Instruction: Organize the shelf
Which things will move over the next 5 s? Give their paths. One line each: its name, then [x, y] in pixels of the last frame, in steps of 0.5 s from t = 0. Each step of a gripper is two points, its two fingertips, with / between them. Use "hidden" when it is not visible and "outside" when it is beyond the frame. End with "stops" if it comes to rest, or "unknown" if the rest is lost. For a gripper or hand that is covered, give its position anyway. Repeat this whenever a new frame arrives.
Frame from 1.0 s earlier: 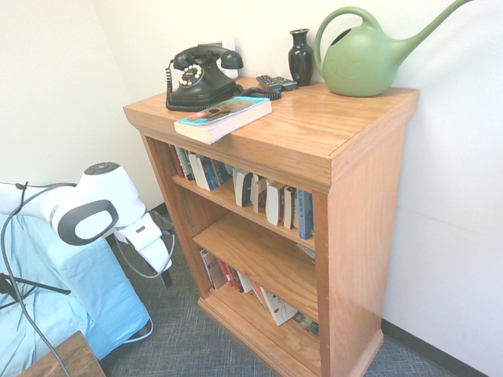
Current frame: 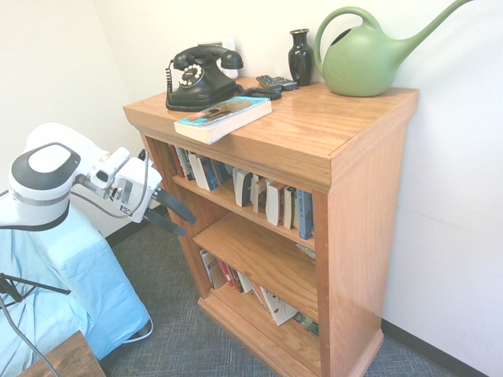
blue paperback book: [223, 117] [223, 117] [223, 117] [223, 117] [223, 117] [223, 117] [223, 118] [210, 115] [193, 112] [176, 117] [162, 152]
gripper: [193, 222]/[183, 233] [181, 142]/[188, 173] [174, 118]/[184, 150] [191, 112]/[198, 143] [203, 112]/[209, 142] [205, 111]/[211, 141] [208, 117]/[210, 134] [208, 122]/[209, 128] [195, 108]/[196, 114] [151, 128]/[153, 133] [118, 175]/[120, 179]

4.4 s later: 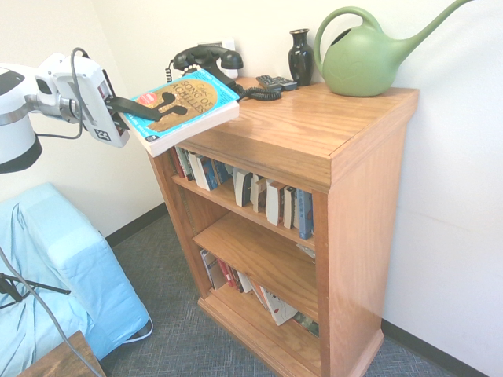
blue paperback book: [179, 110] [164, 145] [150, 179] [153, 195] [168, 197] [182, 197] [189, 196] [196, 190] [203, 187] [207, 183] [209, 177]
gripper: [161, 115]/[162, 120] [121, 168]/[123, 172] [124, 193]/[125, 195] [138, 209]/[137, 211] [153, 211]/[151, 211] [174, 206]/[172, 206] [178, 206]/[175, 206] [184, 198]/[181, 198] [195, 195]/[193, 195] [202, 189]/[199, 190] [205, 179]/[202, 179]

